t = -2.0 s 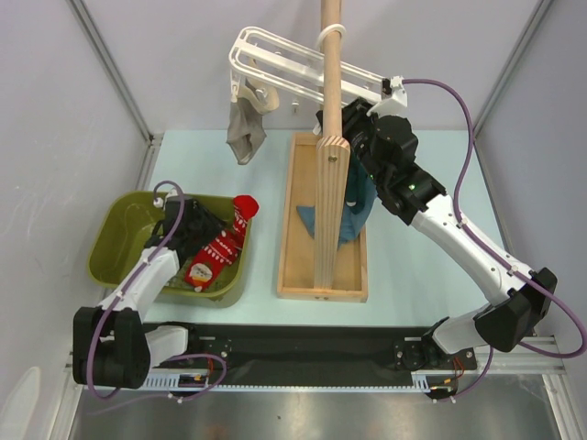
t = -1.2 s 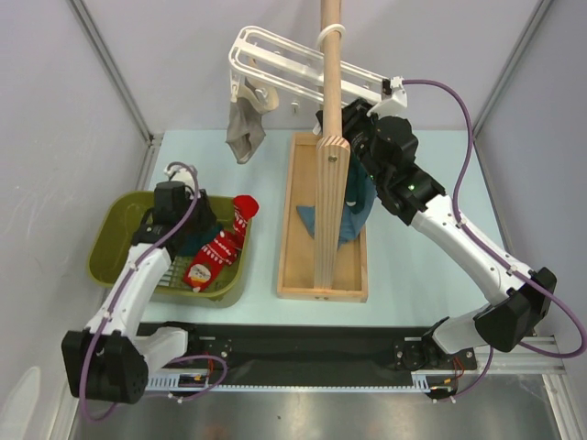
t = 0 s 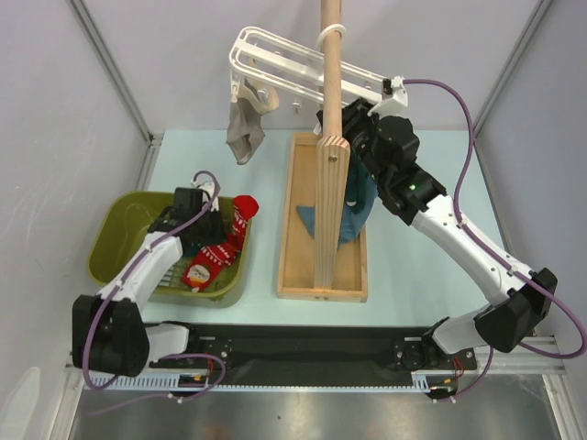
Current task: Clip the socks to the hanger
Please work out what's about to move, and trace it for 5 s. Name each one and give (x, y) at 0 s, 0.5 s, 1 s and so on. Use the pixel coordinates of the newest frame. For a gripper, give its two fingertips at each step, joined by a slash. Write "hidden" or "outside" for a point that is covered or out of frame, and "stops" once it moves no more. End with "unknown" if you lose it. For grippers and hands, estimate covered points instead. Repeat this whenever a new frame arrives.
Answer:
red Christmas sock: (238, 225) (218, 221) (210, 223) (211, 231) (246, 204) (285, 182) (312, 180) (311, 185) (318, 176) (315, 176) (310, 180)
robot's left gripper: (226, 238)/(226, 238) (183, 223)/(183, 223) (154, 221)/(154, 221) (199, 212)/(199, 212) (246, 168)/(246, 168) (279, 136)/(279, 136) (297, 149)/(297, 149) (302, 150)/(302, 150) (302, 142)/(302, 142) (301, 137)/(301, 137) (297, 142)/(297, 142)
robot's right gripper: (321, 113)/(328, 116) (321, 113)/(328, 116) (321, 114)/(328, 116) (319, 115)/(325, 117) (316, 115)/(323, 117) (314, 115)/(320, 116) (311, 116)/(317, 117) stops

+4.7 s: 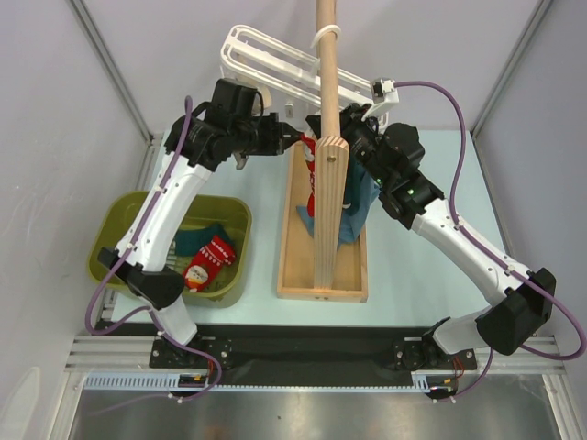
red Christmas sock: (313, 177) (307, 183) (311, 179) (315, 175) (314, 171) (311, 164) (310, 162) (312, 164) (315, 165) (322, 161) (324, 160)
white clip hanger: (305, 75) (305, 75) (305, 75) (305, 75) (305, 75) (305, 75) (306, 75) (307, 75) (310, 75) (314, 76) (316, 77)
robot's left gripper: (301, 136)/(301, 136) (296, 144)/(296, 144) (300, 140)/(300, 140) (301, 137)/(301, 137) (303, 134)/(303, 134) (303, 129)/(303, 129) (303, 128)/(303, 128) (303, 131)/(303, 131) (305, 152)/(303, 116) (276, 189)/(275, 159) (261, 179)/(270, 176)
robot's right gripper: (309, 118)/(315, 118) (309, 118)/(316, 118) (309, 118)/(316, 118) (309, 119)/(316, 119) (310, 120)/(316, 119) (311, 121)/(317, 120) (311, 121)/(317, 120) (304, 131)/(323, 131) (308, 133)/(333, 137) (333, 144)/(355, 149) (330, 162)/(346, 161)

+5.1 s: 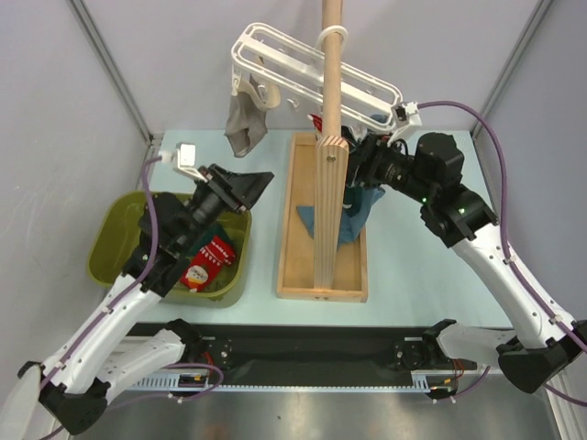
red Christmas sock: (324, 159) (317, 163) (323, 161) (318, 161) (321, 161) (318, 161) hidden (340, 161) hidden hidden (341, 165)
robot's left gripper: (262, 173)/(271, 172) (274, 139)/(284, 145) (282, 125)/(295, 132) (291, 104)/(302, 110) (296, 104)/(304, 108) (295, 104)/(300, 107) (291, 112)/(295, 114) (294, 118)/(298, 121) (295, 119)/(298, 121) (250, 111)/(266, 120) (194, 192)/(211, 184)
robot's right gripper: (327, 163)/(343, 162) (309, 157)/(326, 157) (312, 149)/(328, 148) (322, 143)/(336, 142) (312, 141)/(324, 140) (304, 130)/(314, 129) (290, 112)/(299, 112) (289, 110)/(301, 110) (285, 109)/(296, 109) (295, 106)/(296, 106) (297, 106)/(299, 107)

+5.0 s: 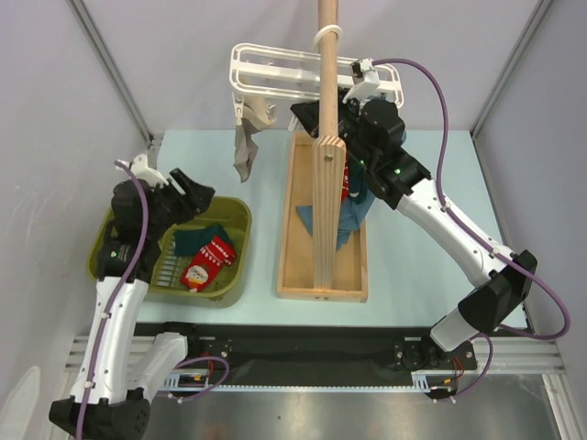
red Christmas sock: (209, 263) (209, 263) (210, 263) (212, 261) (211, 254) (204, 219) (216, 223) (213, 235) (215, 235) (209, 236) (223, 239)
robot's left gripper: (193, 198)/(211, 189) (196, 253)/(212, 240) (204, 250)/(218, 238) (208, 247)/(222, 236) (211, 236)/(211, 236) (195, 206)/(195, 206) (207, 210)/(207, 210) (193, 223)/(211, 210) (187, 249)/(198, 233) (187, 235)/(187, 235) (214, 241)/(219, 238)

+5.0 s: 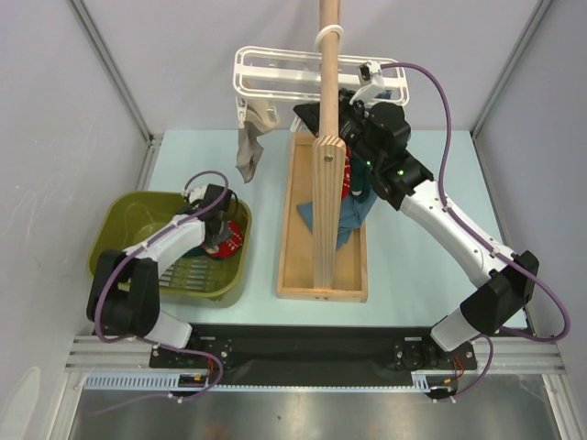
red Christmas sock: (224, 239) (222, 239) (221, 240) (220, 240) (213, 234) (226, 214) (254, 199) (275, 184) (289, 180) (296, 176) (295, 171)
robot's left gripper: (213, 242)/(221, 238) (189, 230)/(207, 217) (193, 248)/(204, 229) (199, 249)/(202, 235) (192, 232)/(192, 232) (205, 196)/(205, 196) (252, 188)/(252, 188) (267, 161)/(267, 161) (282, 151)/(282, 151) (292, 151)/(292, 151) (292, 144)/(292, 144)

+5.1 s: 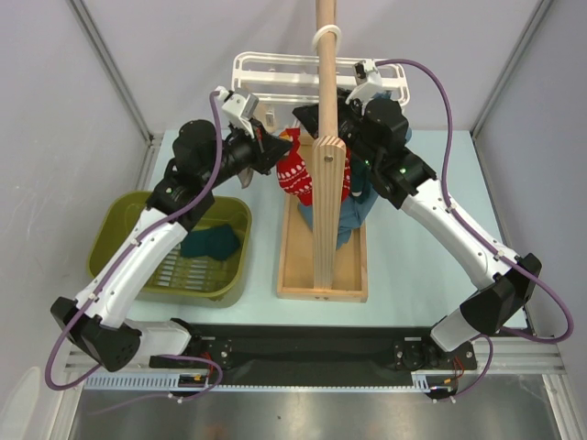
red Christmas sock: (295, 170) (297, 166) (299, 162) (301, 154) (302, 146) (299, 160) (296, 151) stops
robot's left gripper: (291, 143)/(291, 143) (294, 141)/(294, 141) (298, 139)/(298, 139) (297, 135)/(297, 135) (282, 141)/(295, 147) (249, 142)/(260, 147) (250, 128)/(261, 131) (256, 118)/(270, 123) (259, 106)/(275, 111) (263, 100)/(275, 103) (270, 108)/(273, 109)
robot's right gripper: (298, 112)/(299, 112) (298, 112)/(299, 112) (294, 112)/(302, 113) (287, 122)/(305, 124) (300, 120)/(325, 126) (315, 123)/(339, 129) (319, 129)/(331, 131) (315, 132)/(319, 132) (304, 135)/(307, 136) (293, 136)/(297, 136) (285, 129)/(291, 129)

